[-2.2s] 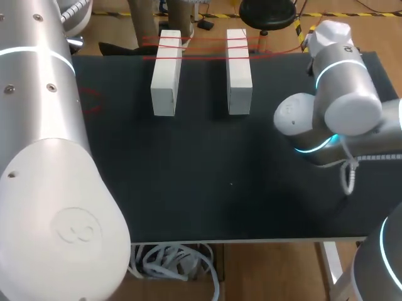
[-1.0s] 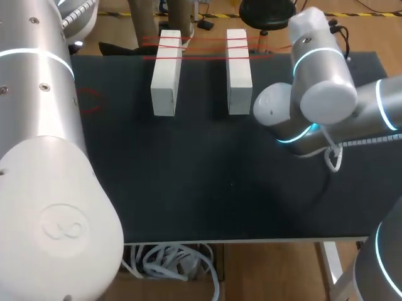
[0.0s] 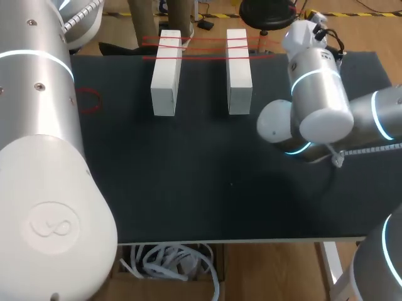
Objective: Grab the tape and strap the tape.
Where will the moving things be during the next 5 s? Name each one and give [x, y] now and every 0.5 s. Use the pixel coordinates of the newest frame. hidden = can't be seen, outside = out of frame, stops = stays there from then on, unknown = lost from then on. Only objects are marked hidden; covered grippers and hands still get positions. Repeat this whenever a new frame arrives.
red strapping tape: [231, 43] [230, 43] [227, 41] [226, 41] [224, 40] [223, 40] [224, 40] [223, 41] [220, 39] stops
robot's right gripper: [310, 13] [304, 11] [296, 1] outside outside outside [282, 4] [282, 13] [272, 7] [267, 9] [264, 10]

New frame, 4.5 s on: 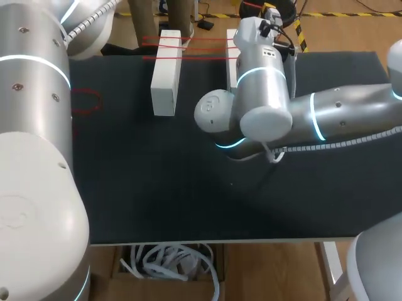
robot's right gripper: [267, 9] [264, 10] [267, 8] [264, 7] [259, 8] [259, 9] [259, 9] [260, 8] [262, 7] [258, 6] [258, 8]

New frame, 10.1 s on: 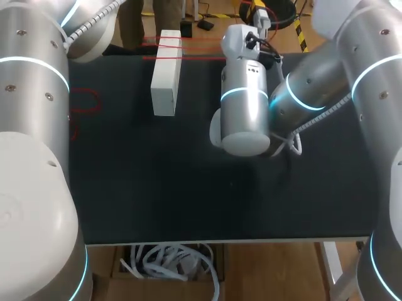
robot's right gripper: [257, 3] [254, 4] [250, 3] [249, 3] [247, 3] [245, 3] [244, 3] stops

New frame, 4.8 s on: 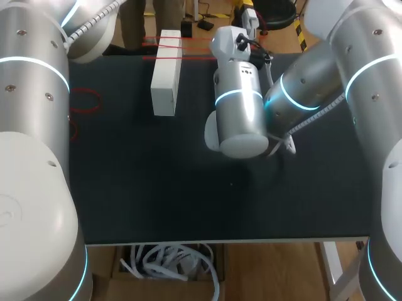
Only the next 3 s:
robot's right gripper: [242, 5] [243, 6] [244, 12] [261, 12] [290, 8] [296, 5] [296, 5]

